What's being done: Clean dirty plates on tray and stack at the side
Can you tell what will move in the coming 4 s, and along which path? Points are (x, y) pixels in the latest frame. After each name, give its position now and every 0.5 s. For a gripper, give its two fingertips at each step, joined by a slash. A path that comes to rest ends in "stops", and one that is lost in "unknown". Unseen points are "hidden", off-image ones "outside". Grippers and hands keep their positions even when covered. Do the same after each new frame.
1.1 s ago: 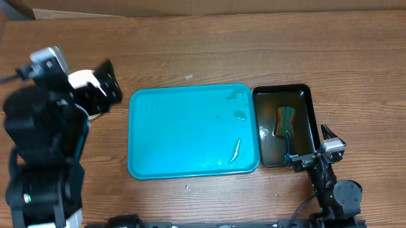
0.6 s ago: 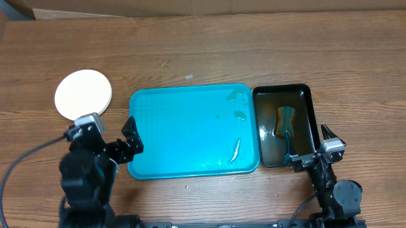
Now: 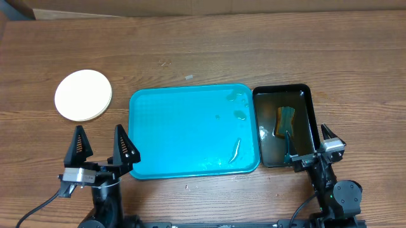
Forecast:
robot's left gripper: (82, 125)/(119, 124) (101, 129)/(132, 124) (107, 137)/(140, 132) stops

